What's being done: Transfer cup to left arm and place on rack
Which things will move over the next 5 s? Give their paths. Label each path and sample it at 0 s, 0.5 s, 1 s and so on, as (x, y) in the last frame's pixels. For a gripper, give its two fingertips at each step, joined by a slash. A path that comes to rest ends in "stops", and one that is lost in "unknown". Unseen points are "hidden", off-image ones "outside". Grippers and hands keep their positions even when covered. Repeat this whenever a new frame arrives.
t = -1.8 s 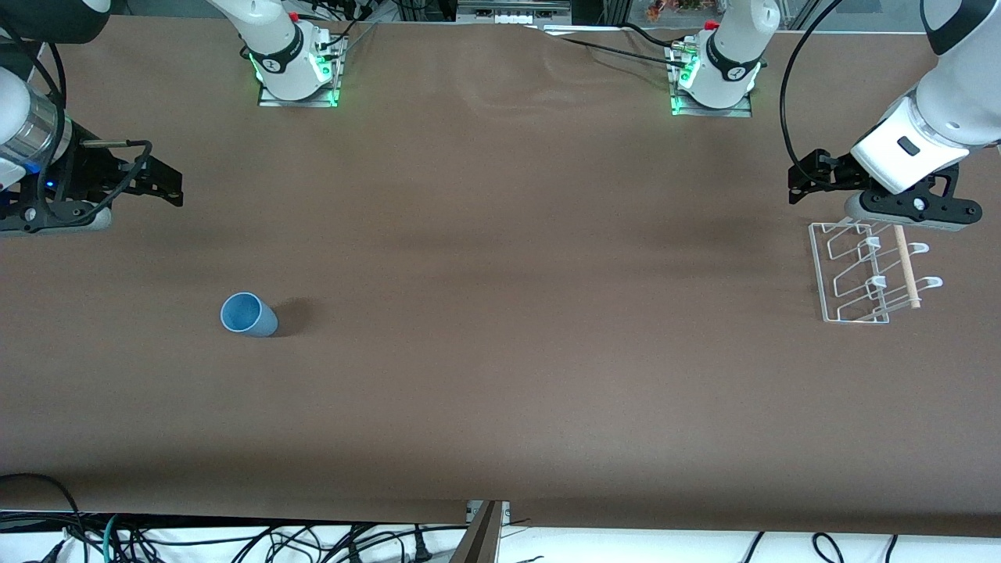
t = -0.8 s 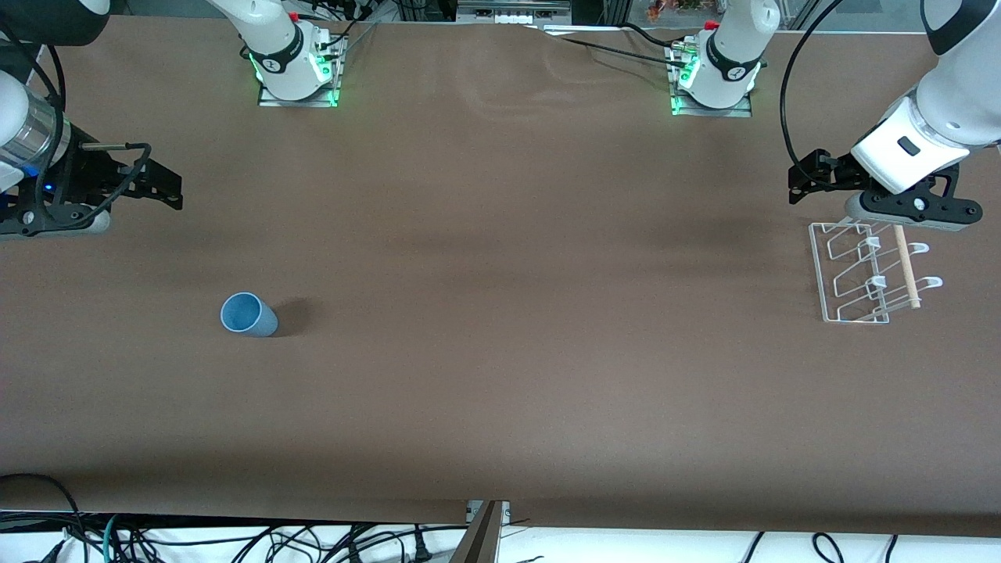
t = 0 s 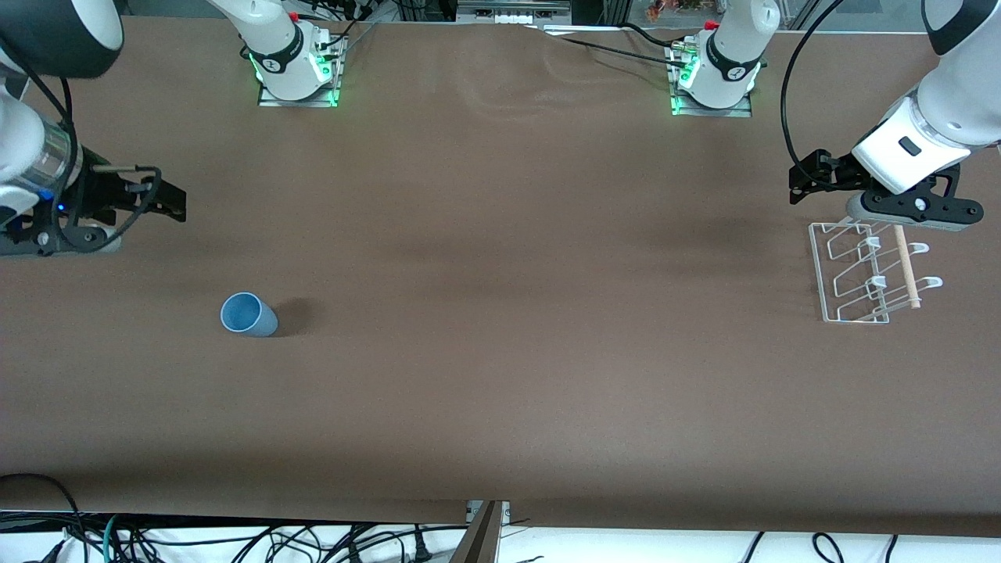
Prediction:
blue cup: (249, 314) (249, 314) (249, 314) (249, 314) (249, 314) (250, 315) (272, 316) (355, 307) (437, 299) (496, 283) (540, 262)
robot's left gripper: (793, 198)/(854, 206) (793, 198)/(854, 206) (793, 198)/(854, 206) (790, 201)/(850, 210) (785, 207)/(844, 215) (786, 207)/(845, 215) (783, 206)/(842, 215) (761, 202)/(816, 213) (714, 200)/(755, 226) (661, 224)/(685, 270) (598, 227)/(614, 282)
robot's right gripper: (116, 219)/(180, 216) (133, 270)/(190, 270) (176, 305)/(225, 304) (191, 316)/(236, 314) (198, 318)/(241, 316) (220, 317)/(233, 316) (239, 320)/(242, 320) (314, 331)/(316, 331) (415, 307)/(417, 307) (494, 274)/(495, 274) (533, 255)/(534, 255)

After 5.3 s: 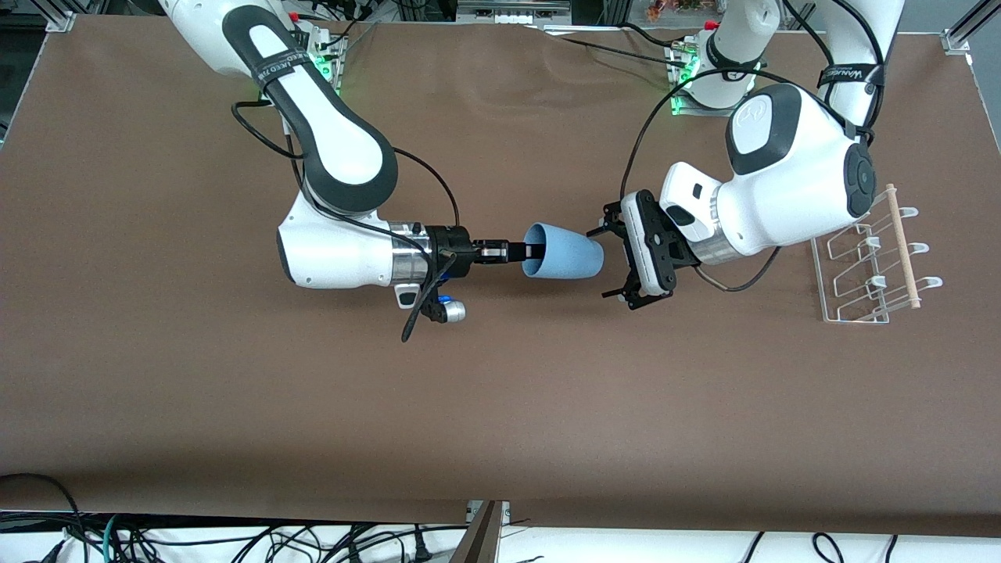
blue cup: (563, 252) (565, 255) (565, 255) (582, 256) (600, 256) (662, 255) (748, 222) (807, 208) (861, 200) (879, 192) (877, 184)
robot's left gripper: (591, 236)/(605, 291) (573, 237)/(585, 291) (565, 239)/(572, 283) (566, 240)/(574, 284) (592, 234)/(599, 278) (672, 240)/(687, 279) (741, 202)/(760, 238) (798, 188)/(822, 220) (865, 188)/(886, 221) (879, 179)/(897, 209) (880, 172)/(897, 201)
robot's right gripper: (542, 250)/(543, 250) (544, 253)/(546, 253) (545, 253)/(546, 253) (539, 255)/(549, 255) (470, 284)/(493, 286) (366, 296)/(396, 296) (271, 302)/(314, 300) (152, 291)/(210, 293) (102, 247)/(165, 251) (106, 236)/(169, 239) (108, 236)/(172, 239)

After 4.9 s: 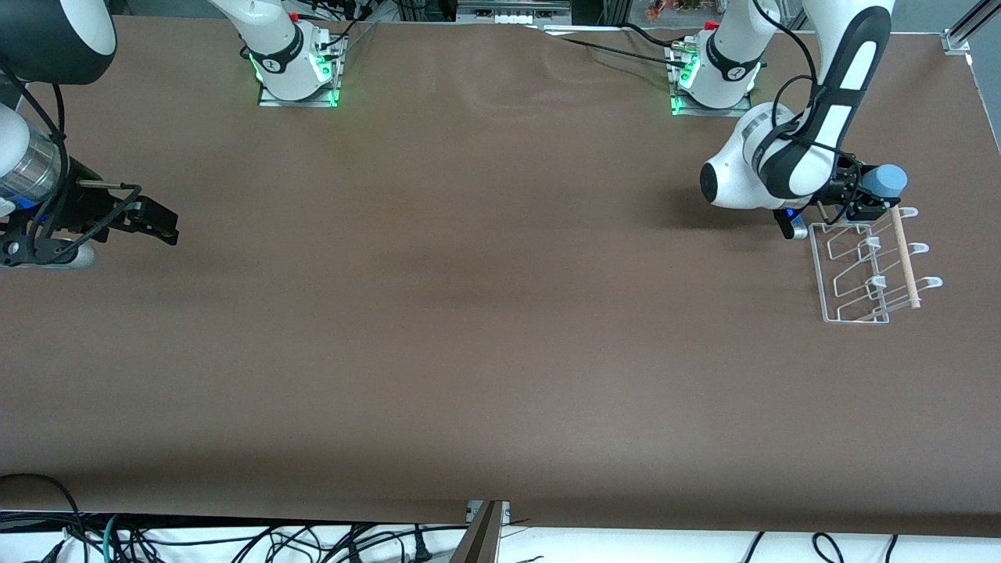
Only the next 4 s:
blue cup: (877, 183) (876, 186) (877, 191) (859, 207) (845, 225) hidden hidden (843, 231) (843, 231)
robot's left gripper: (879, 172)/(897, 201) (878, 175)/(894, 203) (880, 180)/(895, 209) (869, 185)/(883, 213) (869, 185)/(887, 219) (844, 179)/(884, 204) (802, 188)/(855, 201) (795, 218)/(854, 226) (808, 236)/(867, 242)

